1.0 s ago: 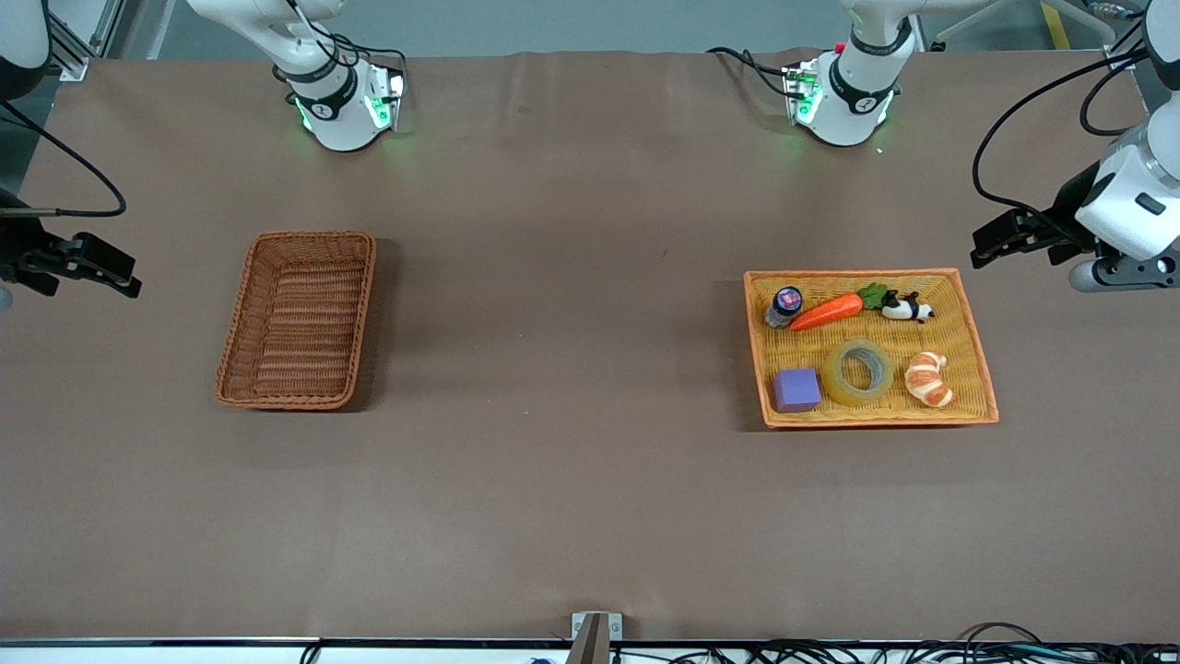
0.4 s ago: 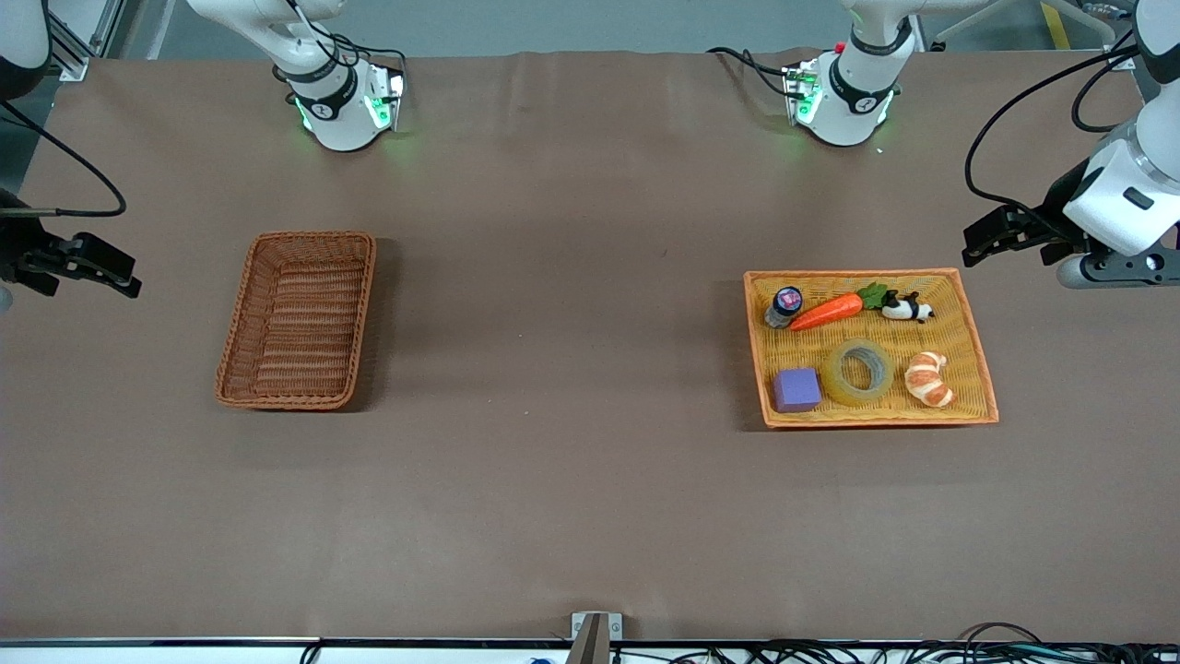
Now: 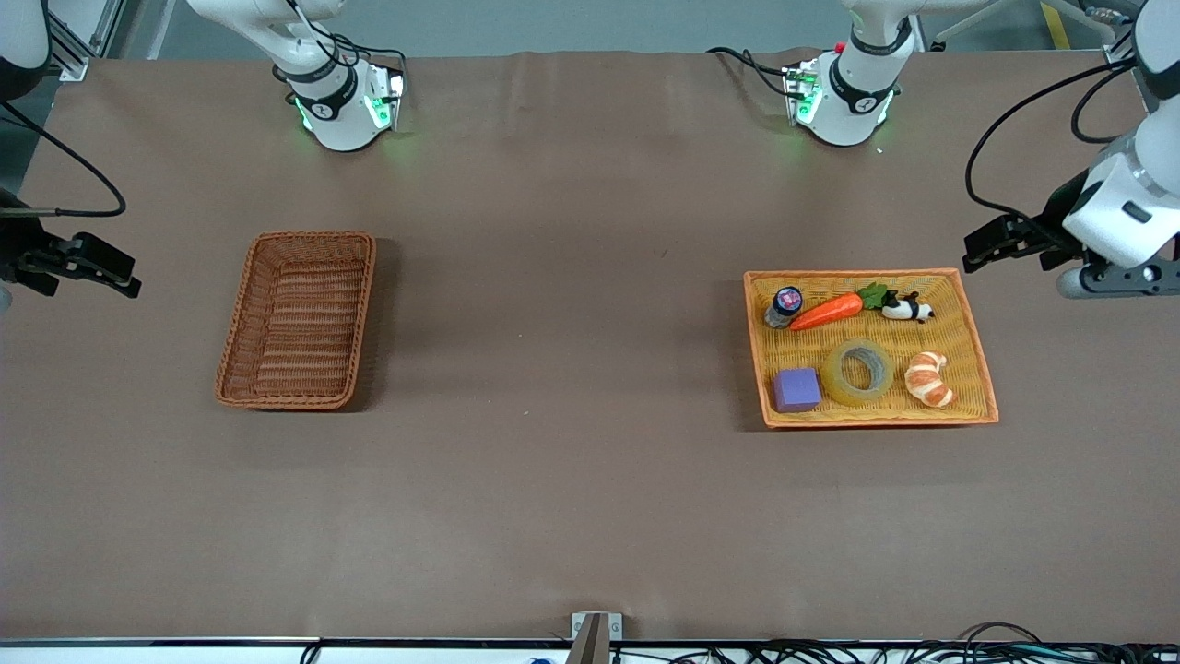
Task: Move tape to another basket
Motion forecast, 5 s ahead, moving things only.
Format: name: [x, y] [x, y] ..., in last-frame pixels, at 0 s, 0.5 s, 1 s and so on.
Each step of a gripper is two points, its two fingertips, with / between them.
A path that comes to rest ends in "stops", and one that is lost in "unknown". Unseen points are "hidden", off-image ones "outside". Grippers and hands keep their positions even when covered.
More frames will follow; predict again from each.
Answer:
yellow tape roll: [855, 373] [855, 373] [855, 373] [855, 373] [856, 372] [861, 369] [866, 366] [778, 350] [641, 329] [544, 325] [518, 326]
robot's left gripper: [968, 268]/[1038, 265] [912, 332]/[972, 329] [875, 348]/[927, 347] [863, 358]/[912, 358] [868, 364]/[910, 362] [862, 362]/[888, 361] [887, 369]/[898, 369] [833, 350]/[846, 350] [652, 328]/[665, 328] [559, 325]/[570, 326] [529, 321]/[544, 324]
robot's right gripper: [58, 289]/[134, 291] [58, 289]/[134, 291] [58, 289]/[134, 291] [58, 289]/[134, 291] [58, 289]/[134, 291] [58, 289]/[134, 291] [58, 289]/[134, 291] [58, 289]/[134, 291] [58, 289]/[133, 291] [69, 294]/[143, 296] [91, 304]/[162, 305]

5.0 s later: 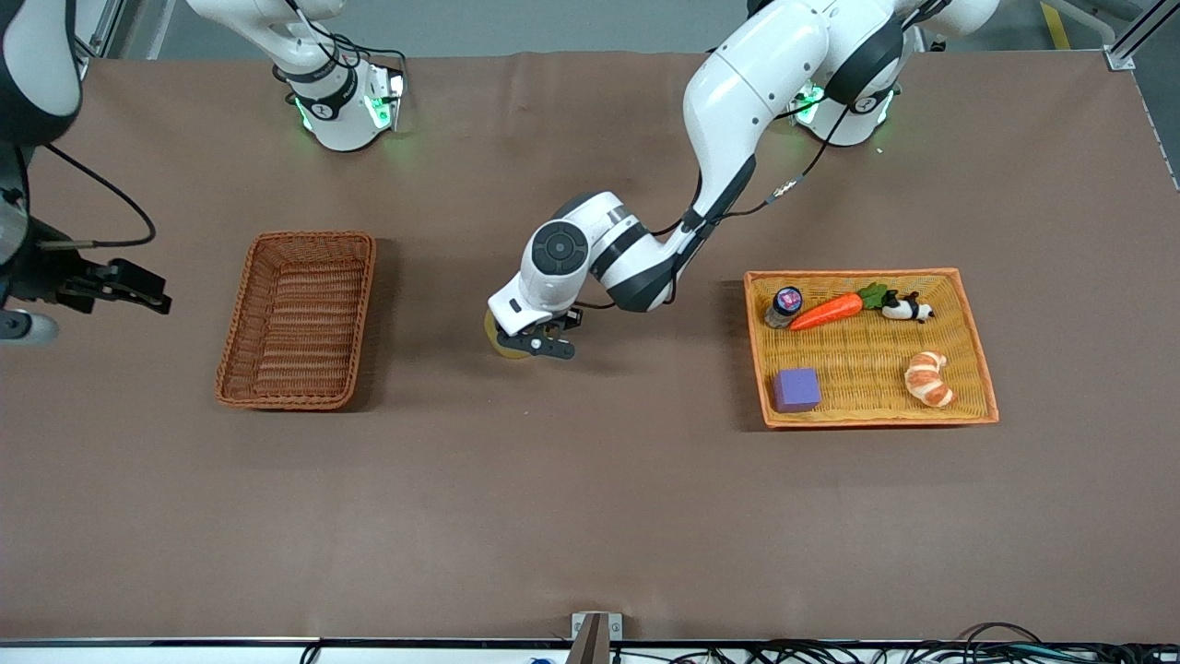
yellow tape roll: [516, 326] [516, 326] [516, 326] [516, 326] [516, 326] [514, 329] [464, 331] [334, 321] [302, 323] stops
robot's left gripper: [527, 321]/[545, 325] [566, 301]/[622, 306] [718, 302]/[783, 296] [855, 267]/[925, 265] [890, 265]/[961, 263] [973, 269]/[1046, 269] [969, 266]/[1041, 265] [963, 269]/[1034, 268] stops
robot's right gripper: [95, 306]/[166, 307] [213, 340]/[276, 334] [382, 335]/[436, 330] [459, 325]/[506, 323] [466, 324]/[510, 323] [487, 328]/[499, 328] [454, 336]/[465, 337] [286, 321]/[299, 321] [269, 325]/[281, 325] [272, 325]/[292, 325] [178, 349]/[236, 351]

